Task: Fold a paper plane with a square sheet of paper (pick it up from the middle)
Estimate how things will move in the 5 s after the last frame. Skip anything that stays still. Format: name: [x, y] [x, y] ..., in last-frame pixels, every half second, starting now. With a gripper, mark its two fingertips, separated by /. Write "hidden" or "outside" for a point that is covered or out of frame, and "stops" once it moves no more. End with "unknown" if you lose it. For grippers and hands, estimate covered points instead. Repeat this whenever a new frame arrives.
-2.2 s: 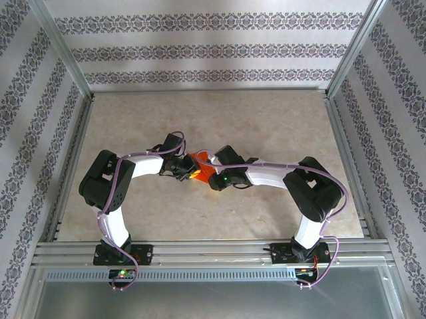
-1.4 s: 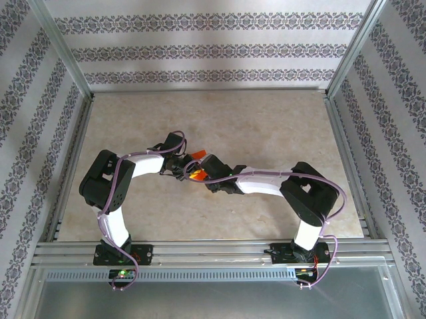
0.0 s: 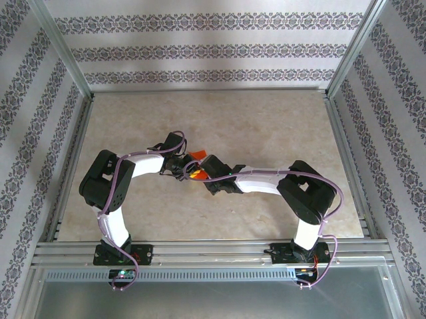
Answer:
robot's right gripper: [212, 181]/[213, 180] [212, 181]/[212, 181] [210, 183]/[210, 183] [206, 182]/[206, 182] [206, 182]/[206, 182] [205, 183]/[206, 183] [204, 183]/[206, 183] [207, 183]/[210, 183] stops

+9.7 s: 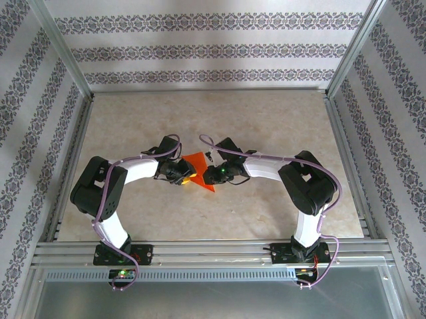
robot's left gripper: [190, 179]/[195, 175] [190, 179]/[195, 175] [190, 179]/[195, 175] [190, 179]/[195, 175] [186, 178]/[192, 174] [192, 168]/[198, 164] [195, 169]/[201, 166] [195, 172]/[202, 167] [195, 172]/[203, 167] [194, 172]/[203, 167] [191, 162]/[201, 156]

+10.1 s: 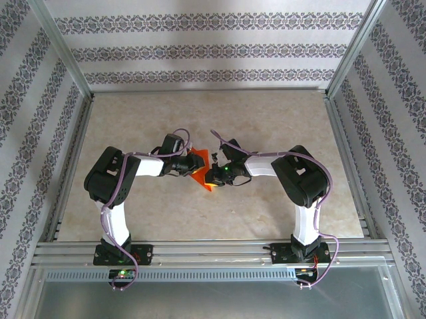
robot's left gripper: [203, 167]/[205, 166] [202, 168]/[204, 166] [202, 168]/[204, 166] [202, 168]/[204, 166] [202, 168]/[204, 166] [201, 156]/[204, 154] [200, 170]/[203, 169] [201, 168]/[204, 166] [204, 163]/[207, 161] stops

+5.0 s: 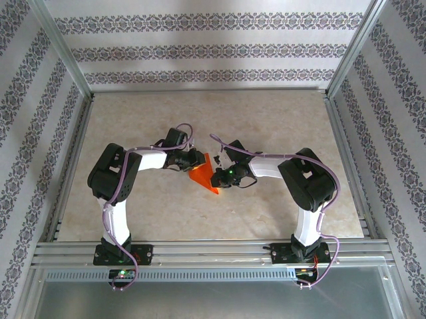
robot's left gripper: [202, 164]/[205, 162] [190, 152]/[193, 151] [189, 147]/[192, 145] [205, 166]/[207, 165] [203, 166]/[205, 165] [203, 167]/[205, 166] [203, 167]/[204, 166] [203, 167]/[204, 167] [203, 167]/[204, 166] [193, 155]/[198, 151] [186, 164]/[192, 158]
robot's right gripper: [212, 187]/[213, 187] [213, 187]/[213, 187] [213, 187]/[213, 187] [213, 187]/[213, 187] [213, 187]/[213, 187] [210, 181]/[211, 181] [210, 181]/[210, 181] [214, 190]/[215, 190] [221, 199]/[222, 199] [212, 171]/[218, 172] [206, 166]/[209, 166]

